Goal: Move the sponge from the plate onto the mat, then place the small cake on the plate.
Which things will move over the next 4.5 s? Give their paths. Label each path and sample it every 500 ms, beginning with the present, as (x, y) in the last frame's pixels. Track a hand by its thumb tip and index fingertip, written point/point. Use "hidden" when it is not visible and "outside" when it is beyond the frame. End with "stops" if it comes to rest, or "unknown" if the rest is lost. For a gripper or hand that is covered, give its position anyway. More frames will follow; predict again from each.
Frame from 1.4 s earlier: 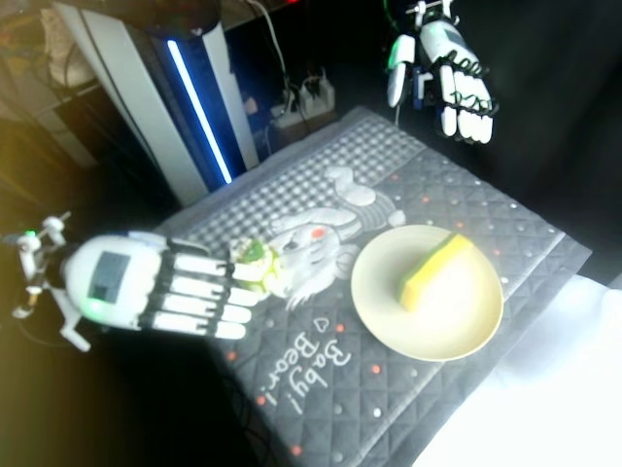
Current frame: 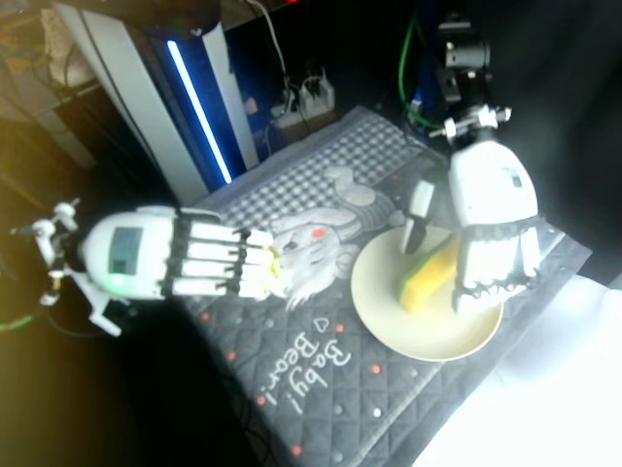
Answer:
yellow and green sponge: (434, 271) (412, 214) (390, 157) (386, 159) (372, 172) stops
small green and white cake: (255, 267) (255, 267) (255, 267) (255, 267) (255, 267) hidden hidden hidden hidden (412, 314)
left robot hand: (220, 217)/(273, 238) (221, 217)/(274, 238) (223, 216)/(274, 238) (225, 215)/(280, 242) (236, 233)/(289, 253) (262, 255)/(302, 259) (339, 268)/(373, 268) (387, 272)/(422, 269) (322, 240)/(383, 236) (256, 208)/(344, 203)
right robot hand: (408, 252)/(463, 310) (395, 192)/(431, 239) (382, 132)/(400, 168) (376, 134)/(398, 164) (361, 144)/(404, 175) (360, 142)/(404, 173) (360, 144)/(403, 175) (361, 142)/(404, 171) (367, 126)/(416, 146) (374, 110)/(428, 121)

